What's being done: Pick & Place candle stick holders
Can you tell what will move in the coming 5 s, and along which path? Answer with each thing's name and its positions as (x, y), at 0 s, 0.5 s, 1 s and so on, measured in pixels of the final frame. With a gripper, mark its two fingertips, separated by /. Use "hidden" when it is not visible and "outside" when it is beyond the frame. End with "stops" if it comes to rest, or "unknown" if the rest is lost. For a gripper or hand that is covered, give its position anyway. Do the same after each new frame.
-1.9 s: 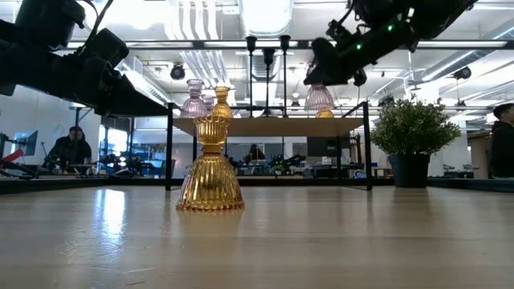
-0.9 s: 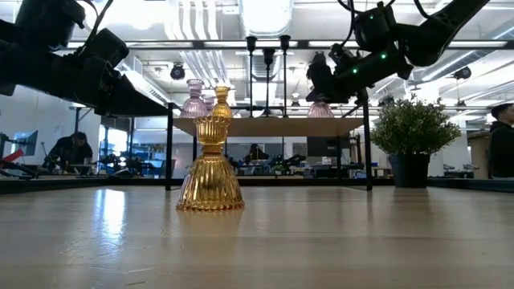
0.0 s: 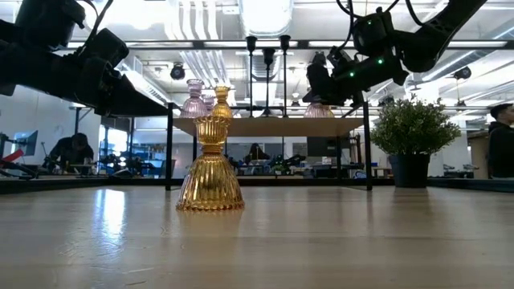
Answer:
robot's right gripper: (303, 101)/(309, 104) (303, 102)/(309, 104) (300, 101)/(312, 105) (299, 102)/(315, 107) (306, 93)/(322, 99) (314, 71)/(328, 83) (342, 25)/(348, 48) outside/(352, 32) (354, 92)/(329, 113) (265, 137)/(259, 155) (196, 143)/(202, 159)

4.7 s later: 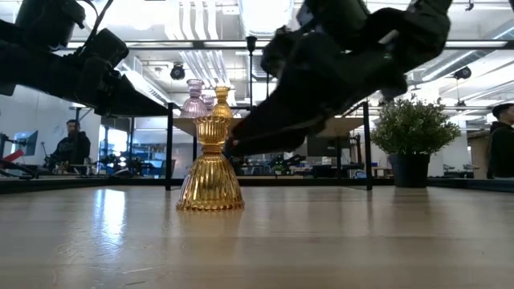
amber ribbed glass candlestick holder: (210, 165) (222, 162) (234, 160) (272, 109) (317, 72) (336, 74) (340, 83) (341, 92) (343, 99) stops
robot's left gripper: (164, 100)/(164, 100) (163, 103)/(163, 102) (162, 106)/(162, 106) (161, 109)/(161, 108) stops
robot's right gripper: (234, 136)/(233, 154) (186, 155)/(195, 167) (186, 160)/(190, 164) (231, 97)/(235, 104) (296, 66)/(302, 71) (319, 64)/(324, 69) (319, 82)/(324, 85) (321, 91)/(326, 94) (325, 97)/(330, 100) (326, 98)/(332, 100) (316, 102)/(321, 104)

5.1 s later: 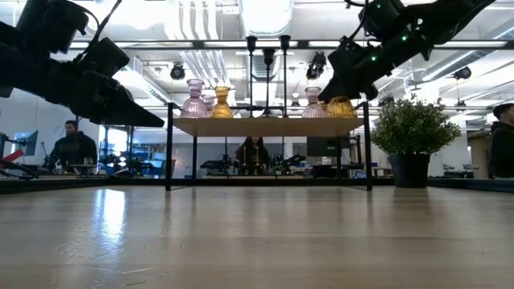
robot's right gripper: (318, 103)/(323, 105) (319, 102)/(324, 104) (320, 102)/(324, 104) (320, 103)/(327, 106) (317, 100)/(326, 104) (314, 99)/(328, 104) (315, 89)/(329, 96) (327, 65)/(340, 74) outside/(360, 18) outside/(369, 3) (386, 55)/(386, 55)

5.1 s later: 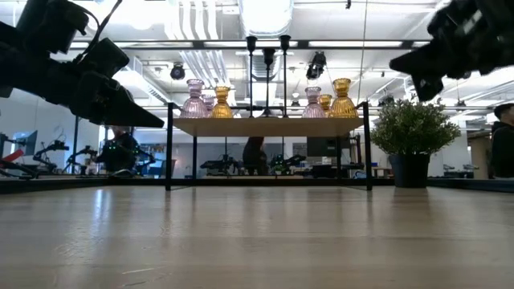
robot's left gripper: (160, 113)/(159, 112) (160, 112)/(159, 112) (160, 112)/(159, 112) (160, 112)/(159, 112) (142, 96)/(142, 95) (124, 56)/(123, 55) (118, 65)/(117, 64) (123, 70)/(122, 69) stops
robot's right gripper: (389, 64)/(389, 64) (402, 75)/(402, 75) (400, 80)/(400, 80) stops

